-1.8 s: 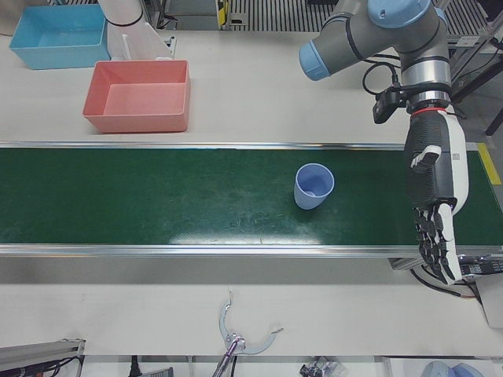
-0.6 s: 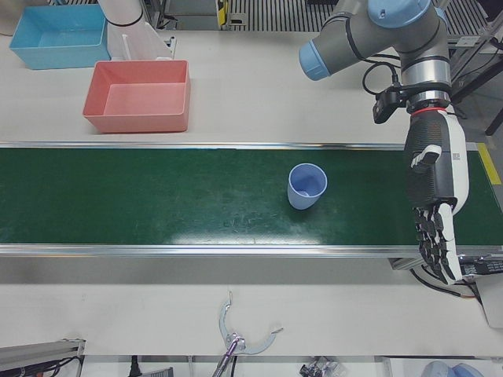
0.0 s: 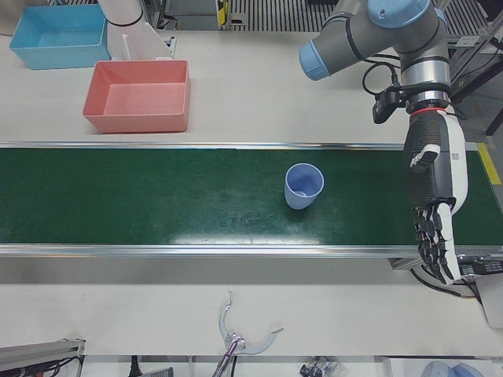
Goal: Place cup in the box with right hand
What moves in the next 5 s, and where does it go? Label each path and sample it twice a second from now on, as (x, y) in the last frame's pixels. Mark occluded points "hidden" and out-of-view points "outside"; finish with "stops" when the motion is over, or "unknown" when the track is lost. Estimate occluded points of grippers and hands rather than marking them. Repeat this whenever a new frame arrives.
blue plastic cup: (303, 186) (301, 186) (298, 186) (295, 186) (293, 186) (290, 186) (287, 186) (284, 186) (281, 186) (278, 185) (276, 185)

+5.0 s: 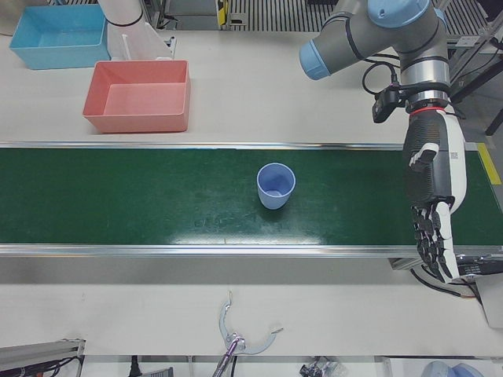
blue plastic cup: (276, 185) (273, 185) (270, 185) (267, 185) (264, 185) (261, 185) (258, 185) (255, 185) (252, 185) (250, 185) (247, 185)

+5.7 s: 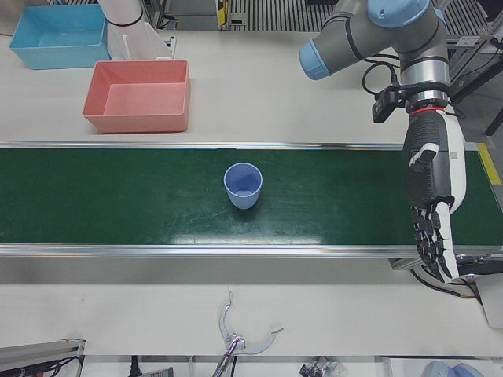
blue plastic cup: (243, 185) (240, 185) (237, 185) (234, 185) (231, 185) (228, 185) (226, 185) (222, 185) (219, 185) (216, 185) (214, 185)

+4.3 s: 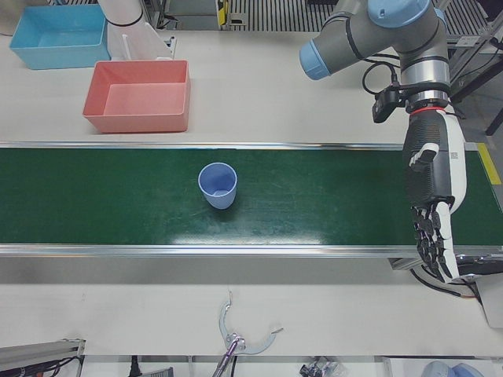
blue plastic cup: (218, 185) (215, 185) (212, 185) (209, 185) (206, 185) (204, 185) (201, 185) (198, 185) (195, 185) (193, 185) (190, 185)

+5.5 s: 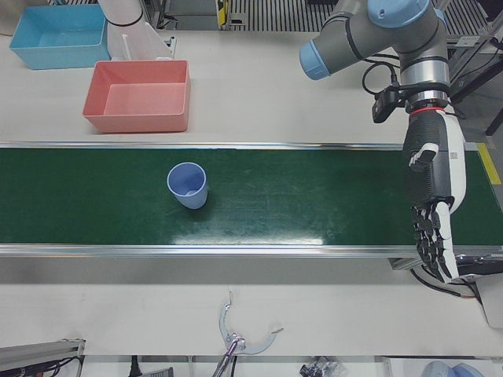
blue plastic cup: (188, 185) (185, 185) (182, 185) (180, 185) (177, 185) (174, 185) (172, 185) (169, 185) (166, 185) (164, 185) (161, 185)

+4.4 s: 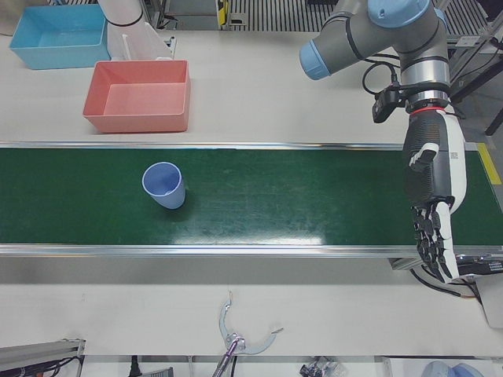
blue plastic cup: (164, 185) (162, 185) (159, 185) (156, 185) (154, 185) (151, 185) (148, 185) (145, 185) (142, 185) (140, 185) (138, 185)

